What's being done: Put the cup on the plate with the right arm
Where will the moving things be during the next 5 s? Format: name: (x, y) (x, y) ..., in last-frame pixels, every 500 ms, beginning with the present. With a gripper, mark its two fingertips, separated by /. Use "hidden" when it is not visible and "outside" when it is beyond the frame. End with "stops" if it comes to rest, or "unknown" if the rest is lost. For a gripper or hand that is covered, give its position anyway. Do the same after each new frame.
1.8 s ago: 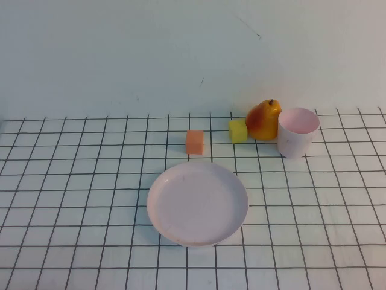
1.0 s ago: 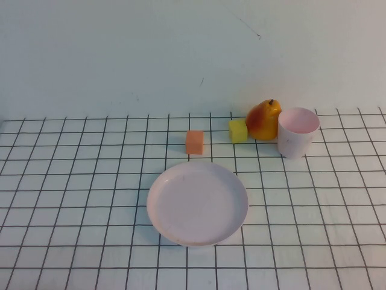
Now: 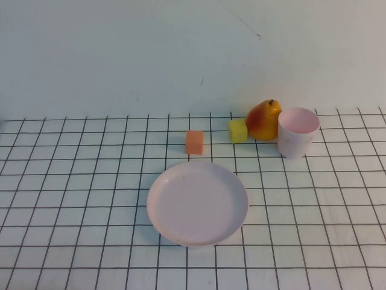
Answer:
pink cup: (297, 132) (297, 132) (297, 132) (297, 132) (297, 132) (297, 132) (291, 128) (279, 120) (268, 112) (197, 169) (198, 179)
robot's right gripper: outside outside outside outside outside (336, 84)/(355, 76) (309, 111)/(325, 105) (313, 128)/(313, 128) (277, 100)/(278, 100) (203, 153)/(204, 152) (205, 166)/(206, 165)

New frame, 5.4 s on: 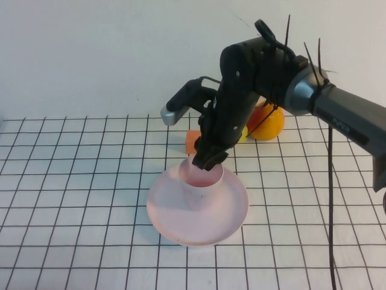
robot's right gripper: (205, 166)/(213, 155) outside outside (340, 100)/(340, 100) outside outside outside outside outside outside outside

